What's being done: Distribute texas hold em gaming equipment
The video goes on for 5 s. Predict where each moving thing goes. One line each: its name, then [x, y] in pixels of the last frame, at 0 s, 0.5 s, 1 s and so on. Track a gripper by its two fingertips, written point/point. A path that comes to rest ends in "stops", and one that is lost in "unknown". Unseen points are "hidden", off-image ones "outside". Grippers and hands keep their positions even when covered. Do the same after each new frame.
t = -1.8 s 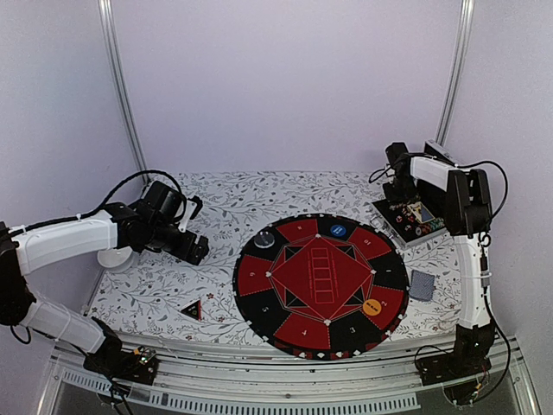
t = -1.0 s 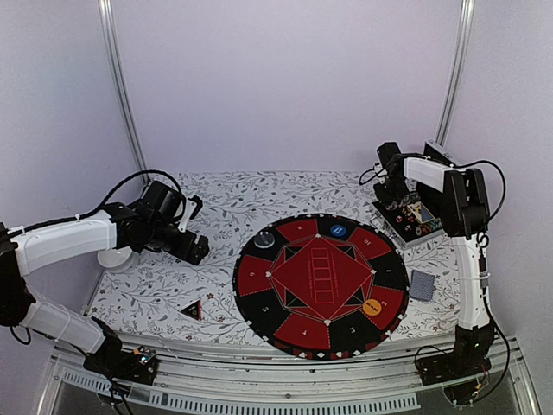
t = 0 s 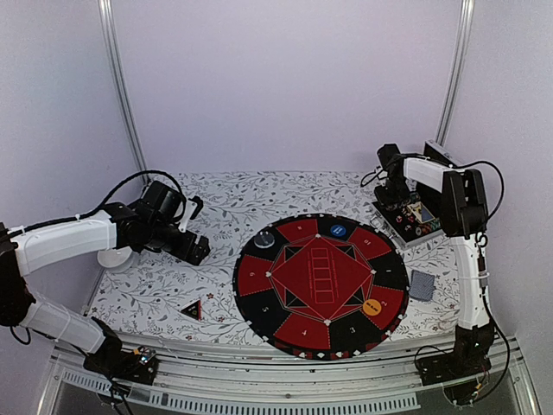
first stack of black-and-white poker chips: [392, 205] [393, 204] [394, 181] [347, 201] [314, 229] [328, 235] [342, 241] [349, 243] [338, 230] [340, 230] [323, 223]
robot's left gripper: [179, 239]/[208, 252] [179, 239]/[208, 252] [179, 238]/[208, 252] [200, 215]/[224, 235] [267, 221]/[280, 263] [286, 219]/[298, 260] [256, 224]/[273, 264] [244, 234]/[262, 269] [238, 237]/[257, 272] [235, 237]/[255, 271] [231, 234]/[251, 269]
robot's right gripper: [385, 205]/[400, 200] [392, 205]/[399, 203] [397, 182]/[402, 180] [327, 191]/[332, 190] [301, 237]/[305, 237] [301, 245]/[305, 246] [345, 238]/[349, 239] [346, 241]/[350, 242] [338, 226]/[342, 227] [345, 229]/[349, 231] [331, 209]/[335, 210]

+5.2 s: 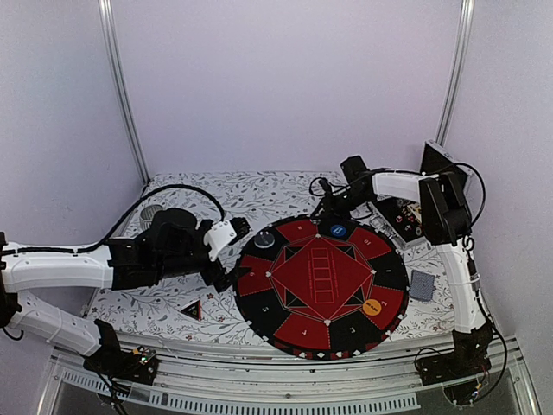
first stack of black-and-white poker chips: [315, 220] [308, 228] [305, 230] [303, 231] stops
robot's left gripper: [229, 234]/[249, 268] [227, 234]/[248, 268] [226, 233]/[247, 267] [226, 232]/[246, 266] [224, 234]/[245, 268] [212, 225]/[234, 257] [200, 223]/[225, 250] [199, 226]/[224, 252] [201, 227]/[225, 253] [204, 229]/[228, 256] [205, 232]/[228, 259]
robot's right gripper: [314, 217]/[318, 219] [306, 227]/[309, 229] [306, 226]/[312, 230] [308, 219]/[321, 224] [293, 219]/[318, 212] [377, 170]/[394, 168] [401, 195]/[410, 195] [402, 198]/[410, 197] [395, 198]/[403, 195] stops

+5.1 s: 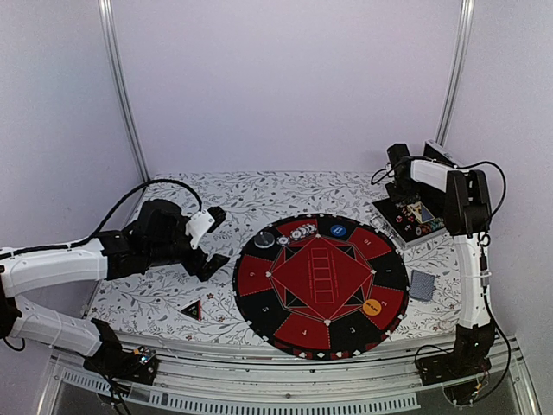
second stack of black-and-white poker chips: [404, 201] [404, 201] [404, 201] [404, 201] [404, 201] [402, 201] [398, 203] [396, 202] [398, 200] [401, 196] [412, 187]
robot's right gripper: [397, 198]/[405, 195] [396, 199]/[403, 196] [394, 204]/[409, 197] [398, 202]/[407, 198] [397, 201]/[404, 198] [394, 201]/[404, 197] [387, 203]/[397, 199] [396, 203]/[405, 198] [400, 201]/[407, 198] [404, 197]/[408, 196] [421, 184]/[425, 183]

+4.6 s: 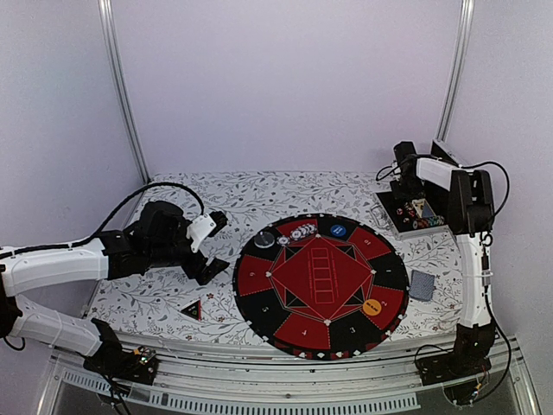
second stack of black-and-white poker chips: [402, 195] [413, 183] [385, 172] [349, 270] [350, 314] [354, 327] stops
robot's left gripper: [206, 237]/[227, 265] [205, 236]/[227, 264] [205, 235]/[226, 263] [202, 231]/[225, 259] [202, 230]/[225, 257] [202, 230]/[225, 257] [202, 230]/[225, 257] [202, 230]/[225, 258] [207, 209]/[231, 236] [211, 215]/[234, 241] [209, 216]/[233, 242]
robot's right gripper: [406, 195]/[410, 194] [418, 184]/[422, 184] [384, 175]/[388, 174] [342, 277]/[345, 277] [360, 325]/[364, 326] [357, 326]/[361, 327] [361, 317]/[372, 318] [367, 250]/[399, 252] [408, 202]/[433, 203] [414, 210]/[427, 209] [416, 221]/[439, 219]

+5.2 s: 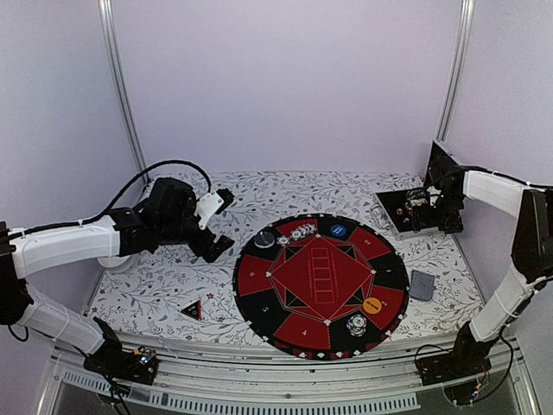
blue-backed deck of cards: [422, 285] [422, 285] [421, 284] [420, 283] [391, 274] [316, 253] [261, 250] [248, 254] [245, 257] [245, 243] [245, 227]
robot's left gripper: [209, 217]/[232, 243] [206, 213]/[230, 240] [206, 215]/[229, 241] [206, 215]/[229, 241] [207, 213]/[230, 239] [221, 216]/[239, 222] [237, 236]/[244, 238] [241, 244]/[250, 246] [248, 252]/[248, 252] [234, 228]/[234, 230] [233, 216]/[233, 218]
robot's right gripper: [416, 230]/[446, 232] [407, 282]/[438, 289] [405, 288]/[435, 293] [408, 286]/[427, 288] [399, 269]/[417, 269] [302, 255]/[316, 244] [256, 270]/[265, 254] [252, 269]/[260, 252] [253, 269]/[260, 252] [268, 235]/[287, 205] [256, 229]/[262, 220]

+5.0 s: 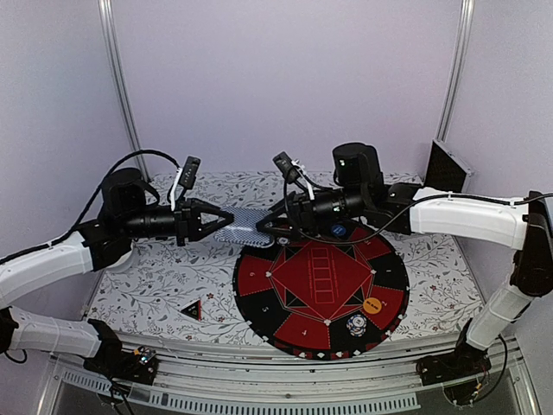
blue-backed deck of cards: [245, 227] [245, 228] [255, 228] [263, 230] [264, 232] [265, 232] [266, 231] [267, 225] [266, 224] stops
robot's left gripper: [232, 216]/[233, 218] [233, 217]/[233, 218] [223, 204]/[239, 249] [241, 207]/[247, 252] [258, 209]/[261, 255] [258, 219]/[260, 250] [255, 217]/[258, 246] [253, 215]/[257, 244] stops
robot's right gripper: [257, 228]/[263, 219] [253, 236]/[254, 235] [270, 236]/[271, 236] [272, 241]/[274, 241] [264, 242]/[266, 241] [264, 242]/[266, 242] [257, 239]/[267, 238] [268, 231]/[280, 232] [269, 231]/[279, 232] [273, 228]/[280, 228] [277, 227]/[278, 226]

